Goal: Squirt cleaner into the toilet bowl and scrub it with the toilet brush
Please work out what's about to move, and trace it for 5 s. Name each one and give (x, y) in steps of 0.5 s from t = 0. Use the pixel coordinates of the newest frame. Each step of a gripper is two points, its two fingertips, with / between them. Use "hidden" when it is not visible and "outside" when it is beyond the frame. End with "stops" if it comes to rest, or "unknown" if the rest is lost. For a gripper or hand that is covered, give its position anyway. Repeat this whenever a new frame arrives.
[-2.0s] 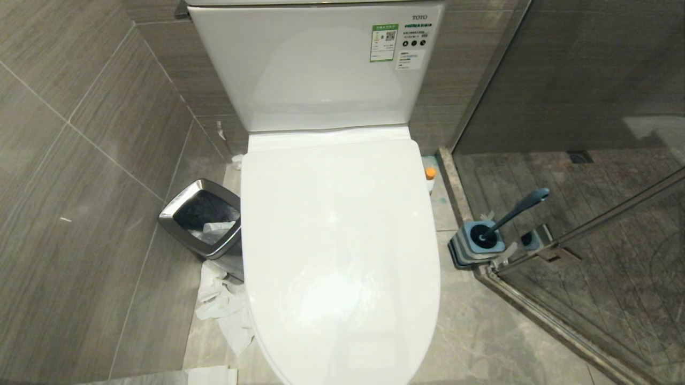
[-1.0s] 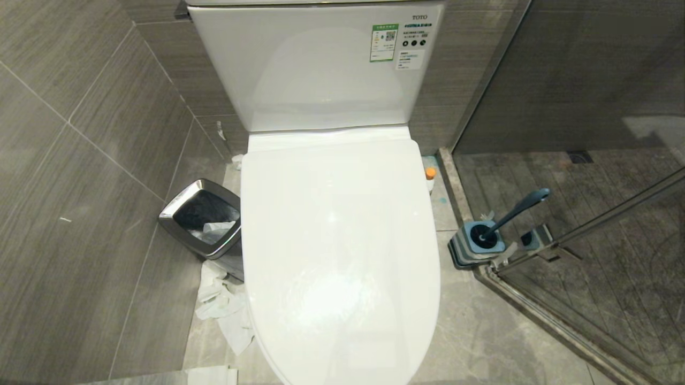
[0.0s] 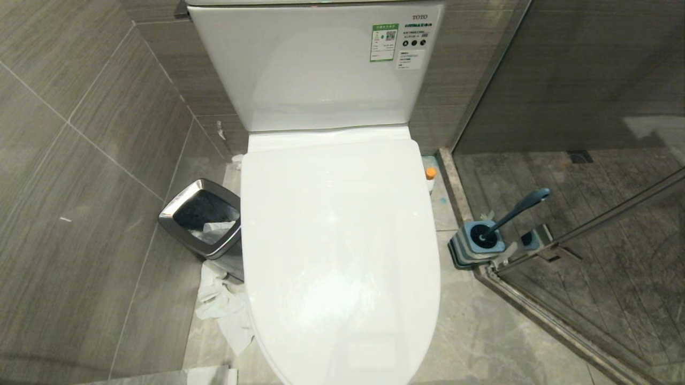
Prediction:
robot's left gripper: outside (119, 128)/(121, 128) (206, 130)/(207, 130) (226, 181)/(227, 181) (225, 219)/(226, 219) (226, 250)/(227, 249) (233, 255)/(234, 255) (237, 253)/(237, 253) (234, 258)/(239, 253) (240, 268)/(243, 264) (245, 274)/(250, 272)

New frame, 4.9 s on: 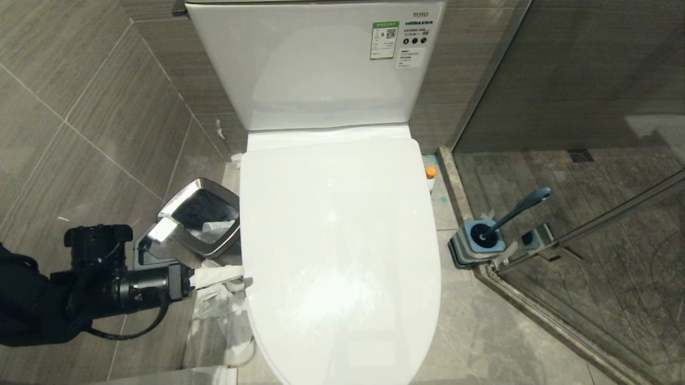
robot's left gripper: (245, 273)/(250, 272) (251, 276)/(256, 275) (254, 277)/(262, 278) (254, 278)/(264, 282) (251, 293)/(264, 293) (252, 304)/(265, 305) (253, 308)/(267, 312) (261, 309)/(275, 315) (266, 309)/(277, 314) (263, 305)/(266, 309) (264, 301)/(264, 301)

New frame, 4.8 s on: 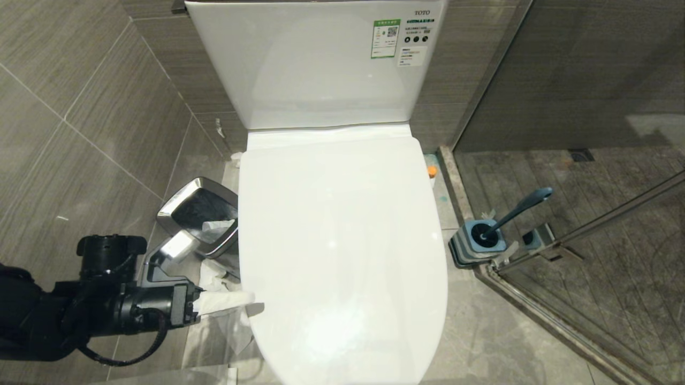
white toilet lid: (341, 262) (344, 265) (346, 263) (346, 250) (342, 209) (338, 166) (335, 112) (330, 70) (326, 48) (324, 40) (324, 38)
white toilet seat: hidden hidden hidden (346, 263) (342, 226) (339, 185) (336, 130) (331, 83) (327, 58) (325, 49) (324, 46)
robot's left gripper: (264, 303)/(265, 305) (265, 296)/(263, 295) (259, 281)/(252, 269) (255, 259)/(240, 238) (252, 223)/(214, 175) (248, 194)/(194, 131) (238, 153)/(154, 54) (234, 81)/outside (240, 35)/outside (252, 36)/outside (259, 45)/(232, 20)

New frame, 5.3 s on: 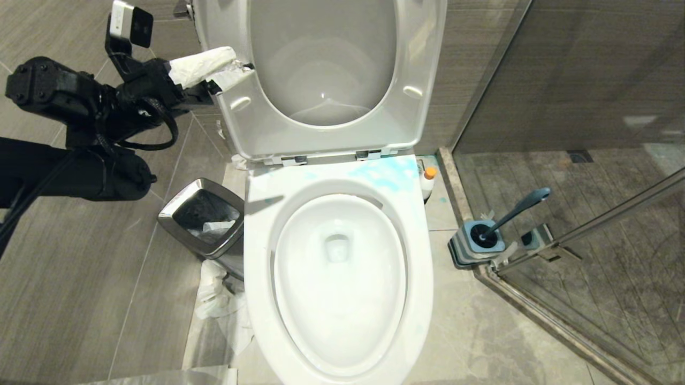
robot's left gripper: (267, 65)/(250, 52) (272, 80)/(263, 79) (276, 94)/(272, 99) (277, 94)/(278, 104) (274, 89)/(272, 90) (243, 67)/(203, 2) (189, 110)/(147, 26) (158, 122)/(173, 74) outside outside outside

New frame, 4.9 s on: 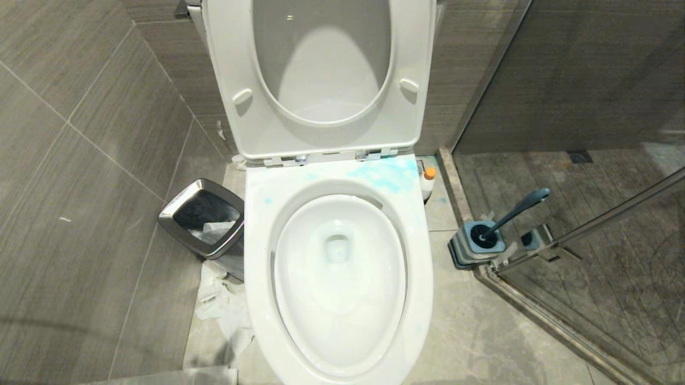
white toilet lid: (322, 46) (322, 46) (322, 46) (322, 46) (322, 46) (322, 46) (320, 38) (316, 27) (312, 19) (305, 12) (299, 9)
white toilet seat: (322, 51) (322, 51) (322, 51) (322, 51) (322, 51) (322, 51) (320, 44) (316, 32) (312, 23) (305, 14) (299, 10)

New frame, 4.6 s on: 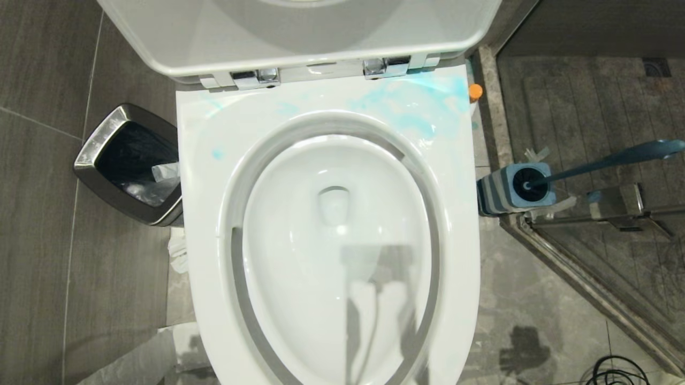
robot's right gripper: outside outside outside outside outside (601, 234)/(602, 234) (539, 213)/(540, 213) (509, 179)/(510, 179) (500, 154)/(501, 154) (492, 142)/(493, 142) (484, 140)/(485, 140)

